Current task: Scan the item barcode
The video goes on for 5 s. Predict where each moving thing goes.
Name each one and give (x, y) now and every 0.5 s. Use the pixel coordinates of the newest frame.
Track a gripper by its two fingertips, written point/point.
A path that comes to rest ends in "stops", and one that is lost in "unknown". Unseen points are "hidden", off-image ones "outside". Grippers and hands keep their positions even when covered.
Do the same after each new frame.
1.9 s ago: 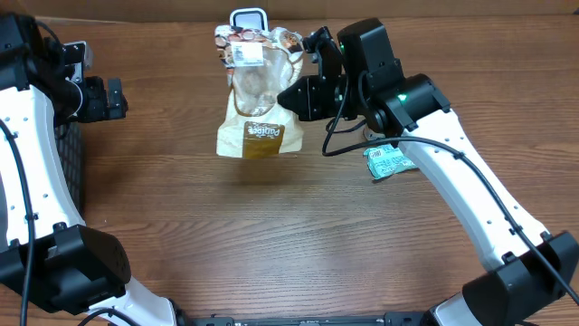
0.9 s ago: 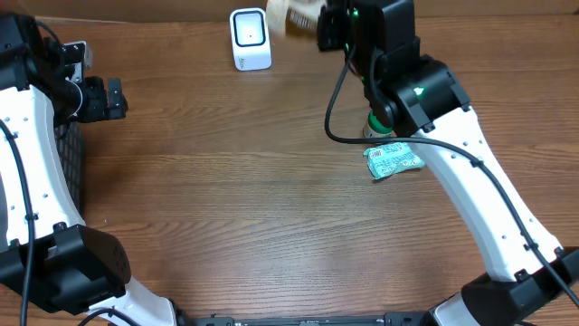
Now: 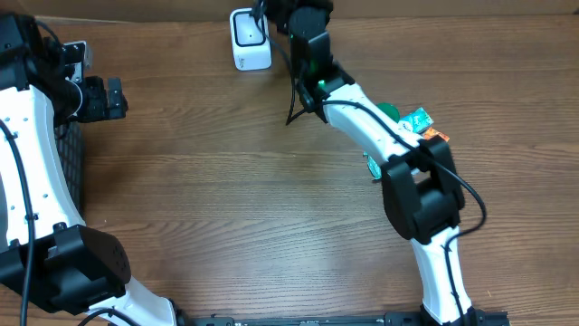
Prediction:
beige and brown snack pouch: hidden (300, 4) (287, 6) (292, 9) (317, 38) (334, 103) (349, 149) (346, 151) stops
robot's right gripper: outside (298, 7)/(298, 7) (287, 15)/(287, 15) (282, 18)/(282, 18) (322, 32)/(322, 32) (355, 114)/(355, 114) (355, 145)/(375, 139) (357, 133)/(385, 125) (362, 144)/(412, 128) (364, 150)/(415, 139) (385, 109)/(443, 91)

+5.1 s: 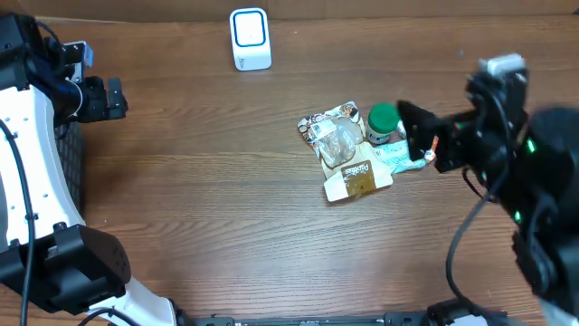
robot's left gripper: (79, 113)/(127, 105) (79, 114)/(128, 106) (79, 114)/(128, 106) (79, 114)/(128, 106) (79, 114)/(128, 106) (73, 108)/(125, 101) (92, 89)/(155, 96) (108, 148)/(170, 156) (129, 154)/(189, 163) (150, 181)/(202, 188) (156, 187)/(206, 194)
robot's right gripper: (401, 108)/(460, 90) (411, 161)/(466, 147) (397, 187)/(445, 174) (394, 190)/(440, 179) stops

